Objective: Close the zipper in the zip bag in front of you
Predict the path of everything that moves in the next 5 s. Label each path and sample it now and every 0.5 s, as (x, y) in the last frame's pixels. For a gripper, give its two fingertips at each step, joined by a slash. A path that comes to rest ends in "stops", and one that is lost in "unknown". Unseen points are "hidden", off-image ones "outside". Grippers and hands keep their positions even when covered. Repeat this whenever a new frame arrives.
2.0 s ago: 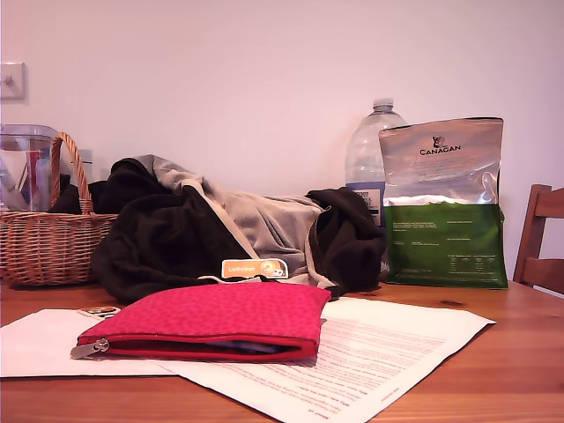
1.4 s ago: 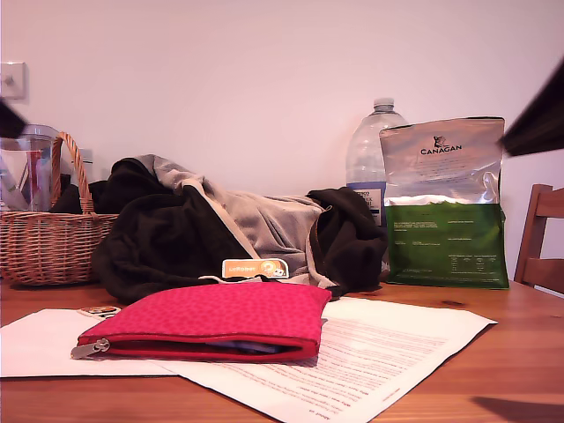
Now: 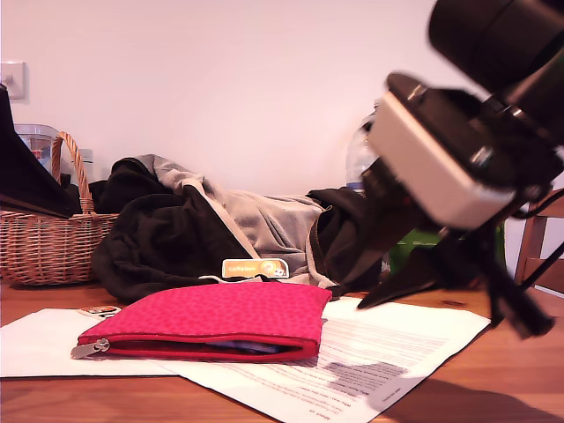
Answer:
pink zippered pouch: (213, 323) (213, 323) (213, 323) (213, 323) (213, 323) (211, 322) (208, 315) (233, 270) (236, 264) (235, 260) (234, 256)
white envelope with LeRobot sticker: (128, 343) (128, 343) (128, 343) (128, 343) (128, 343) (126, 341) (125, 339) (138, 344) stops
robot's left gripper: (75, 212)/(75, 212) (75, 212)/(75, 212) (75, 212)/(75, 212) (75, 212)/(75, 212) (75, 212)/(75, 212) (75, 212)/(75, 212) (72, 214)/(73, 214) (62, 209)/(69, 208) (90, 260)/(101, 263) (74, 238)/(85, 246) (84, 256)/(95, 264)
robot's right gripper: (363, 301)/(350, 278) (342, 339)/(328, 316) (319, 334)/(303, 304) (330, 353)/(311, 323) (317, 361)/(299, 333) (313, 360)/(303, 343) (307, 333)/(303, 326) (312, 233)/(309, 227) (306, 230)/(305, 224) (288, 191)/(288, 187) (285, 190)/(286, 186)

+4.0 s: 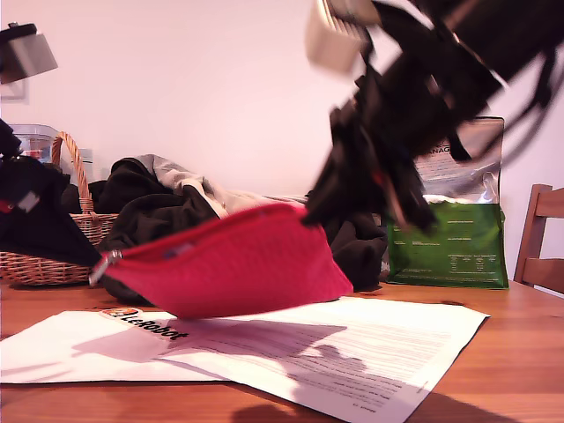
pink zippered pouch: (236, 264) (235, 260) (234, 256) (234, 252) (234, 252) (233, 252) (233, 253) (233, 254) (209, 258) (208, 255) (207, 266)
white envelope with LeRobot sticker: (137, 346) (138, 347) (139, 347) (139, 347) (141, 347) (139, 348) (136, 349) (134, 351) (109, 368) stops
robot's left gripper: (90, 260)/(101, 263) (74, 238)/(85, 246) (84, 256)/(95, 264) (95, 250)/(105, 256) (99, 275)/(101, 276) (97, 258)/(118, 266) (104, 261)/(107, 263) (101, 266)/(103, 267) (92, 209)/(93, 210) (102, 186)/(104, 187) (99, 199)/(100, 199)
robot's right gripper: (306, 230)/(305, 224) (288, 191)/(288, 187) (285, 190)/(286, 186) (284, 190)/(285, 186) (282, 190)/(283, 186) (282, 190)/(283, 186) (282, 190)/(283, 186) (282, 190)/(283, 187) (290, 202)/(290, 198) (288, 199)/(289, 195) (289, 206)/(295, 188)

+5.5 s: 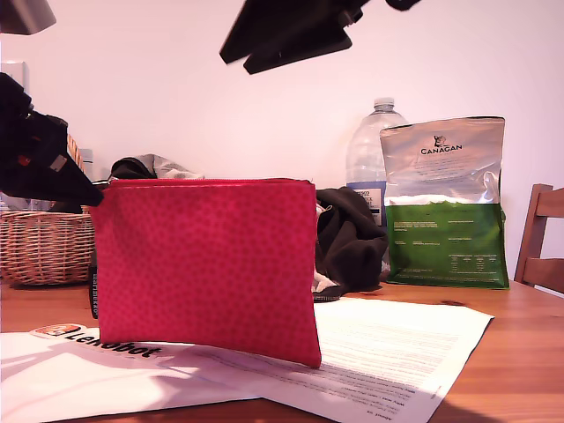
robot's left gripper: (99, 198)/(101, 199) (101, 198)/(103, 199) (101, 198)/(103, 199) (101, 198)/(103, 199) (101, 199)/(103, 199) (103, 196)/(105, 196) (109, 177)/(111, 178) (101, 196)/(118, 191) (65, 169)/(78, 144) (97, 190)/(108, 161) (108, 183)/(116, 155)
robot's right gripper: (223, 65)/(242, 71) (175, 101)/(204, 110) (120, 141)/(155, 147) (131, 204)/(165, 202) (168, 227)/(194, 222) (182, 225)/(182, 225) (181, 214)/(182, 214) stops

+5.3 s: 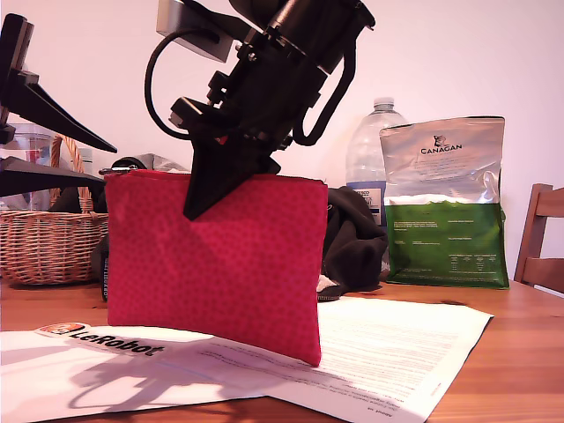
pink zippered pouch: (215, 260) (215, 260) (215, 260) (216, 259) (226, 259) (236, 258) (241, 260) (246, 263) (250, 265) (258, 263) (257, 265)
printed paper document: (336, 352) (336, 352) (336, 352) (337, 353) (340, 355) (343, 356) (348, 352) (353, 348) (358, 343) stops
white envelope with LeRobot sticker: (114, 369) (114, 369) (114, 369) (114, 369) (114, 370) (115, 372) (124, 371) (135, 371) (145, 370) (149, 371) (150, 370)
robot's left gripper: (107, 183)/(116, 155) (108, 179)/(115, 156) (111, 193)/(118, 170) (116, 179)/(119, 170) (123, 162)/(123, 161) (162, 152)/(163, 151) (144, 167)/(145, 167) (179, 167)/(180, 166) (153, 175)/(154, 175) (170, 173)/(171, 172) (168, 173)/(168, 173)
robot's right gripper: (183, 217)/(184, 217) (183, 217)/(184, 217) (183, 217)/(184, 217) (183, 216)/(184, 216) (183, 216)/(184, 216) (189, 220)/(190, 220) (205, 227)/(206, 227) (217, 233)/(218, 232) stops

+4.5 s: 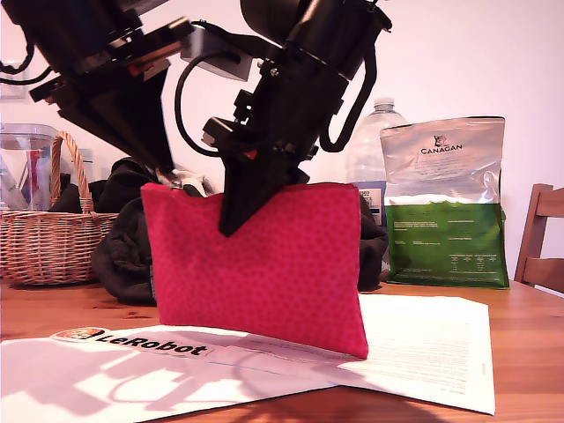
robot's left gripper: (170, 173)/(171, 172) (168, 173)/(168, 173) (155, 178)/(156, 178) (152, 171)/(155, 179) (147, 157)/(144, 165) (165, 172)/(154, 189) (157, 188)/(144, 204) (164, 206)/(152, 222) (164, 216)/(162, 218) stops
robot's right gripper: (218, 233)/(218, 233) (219, 234)/(219, 234) (217, 233)/(218, 232) (218, 232)/(219, 232) (221, 231)/(222, 231) (218, 231)/(219, 231) (218, 231)/(219, 231) (218, 231)/(218, 231) (221, 232)/(222, 231) (225, 195)/(230, 191) (184, 138)/(199, 143)

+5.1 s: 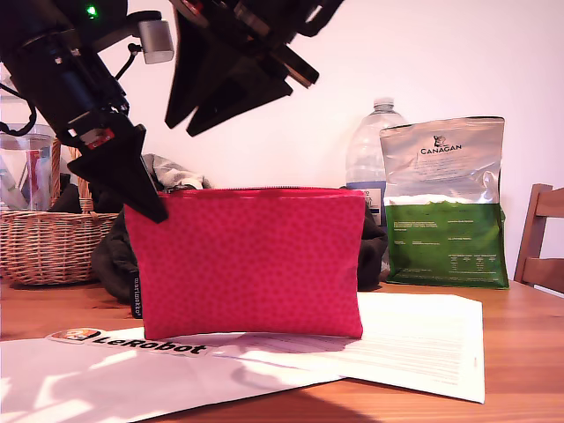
white envelope with LeRobot sticker: (145, 370) (149, 371) (147, 373) (141, 377) (134, 381) (129, 384) stops
robot's left gripper: (165, 220)/(166, 221) (172, 220)/(172, 221) (173, 219)/(174, 220) (167, 217)/(167, 218) (168, 214)/(168, 214) (165, 211)/(165, 211) stops
robot's right gripper: (174, 130)/(190, 135) (170, 164)/(185, 167) (157, 169)/(169, 164) (177, 177)/(181, 167) (156, 165)/(157, 154) (166, 168)/(166, 157) (170, 190)/(170, 180) (173, 182)/(173, 180) (180, 182)/(180, 181) (189, 180)/(189, 179) (194, 181)/(194, 180)

